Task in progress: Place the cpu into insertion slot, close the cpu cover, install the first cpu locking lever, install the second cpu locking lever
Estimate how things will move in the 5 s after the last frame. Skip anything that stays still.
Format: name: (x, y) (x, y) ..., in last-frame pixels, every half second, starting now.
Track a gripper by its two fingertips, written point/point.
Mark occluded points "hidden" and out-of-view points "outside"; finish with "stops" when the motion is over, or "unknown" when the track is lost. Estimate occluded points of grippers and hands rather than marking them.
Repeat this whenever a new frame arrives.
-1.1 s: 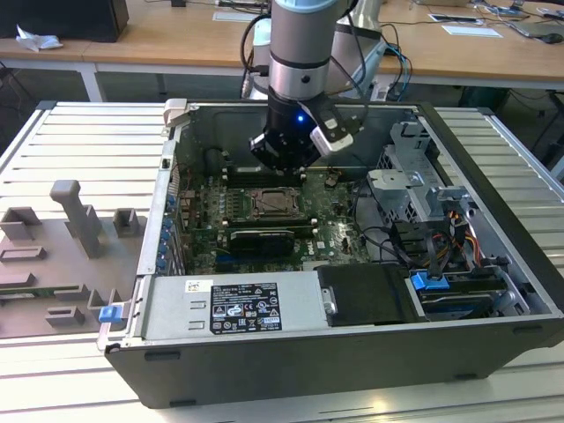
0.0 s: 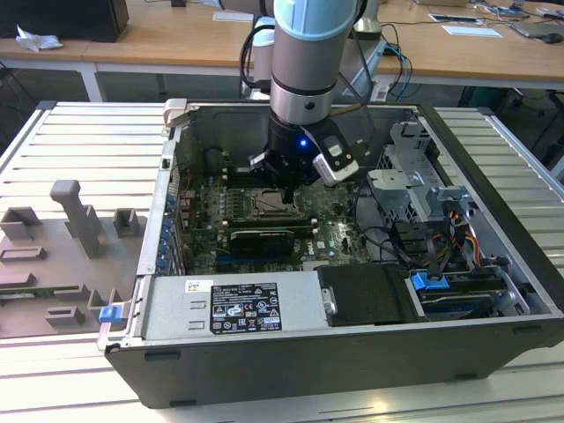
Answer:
metal cpu locking lever: (271, 206) (271, 206) (272, 208) (272, 211) (272, 212) (272, 213) (271, 214) stops
gripper: (287, 203)/(286, 203) (282, 207)/(281, 208) (273, 209)/(273, 209) (265, 213)/(265, 213) (264, 215)/(263, 215) (261, 216)/(261, 216) (258, 216)/(258, 216) (254, 216)/(253, 216) stops

